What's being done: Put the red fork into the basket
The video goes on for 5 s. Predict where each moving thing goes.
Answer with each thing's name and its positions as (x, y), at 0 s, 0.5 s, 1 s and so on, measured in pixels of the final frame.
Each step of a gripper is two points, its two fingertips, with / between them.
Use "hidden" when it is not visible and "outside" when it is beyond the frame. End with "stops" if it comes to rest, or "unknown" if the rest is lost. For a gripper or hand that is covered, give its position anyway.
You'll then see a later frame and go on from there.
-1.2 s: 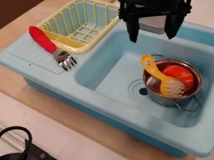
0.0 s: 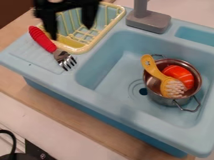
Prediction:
red-handled fork: (52, 48) (52, 48) (52, 48) (52, 48) (52, 48) (52, 48) (51, 49) (53, 40) (56, 26) (60, 15) (70, 18)
black robot gripper: (54, 39)/(88, 29) (36, 49)/(68, 36) (25, 55)/(56, 41) (30, 53)/(58, 40) (31, 52)/(58, 39) (31, 49)/(52, 38) (33, 45)/(47, 38) (34, 36)/(47, 29) (34, 21)/(47, 15) (37, 10)/(49, 4) (48, 13)/(59, 7)

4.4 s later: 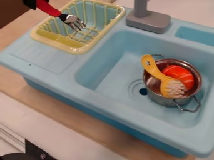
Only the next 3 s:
red-handled fork: (58, 14) (68, 17) (78, 21) (84, 24) stops
black robot gripper: (34, 9)/(47, 3) (46, 12)/(57, 6) (58, 15)/(68, 9) (64, 18)/(74, 11) (61, 21)/(74, 12) (64, 19)/(79, 9) (73, 23)/(93, 9)

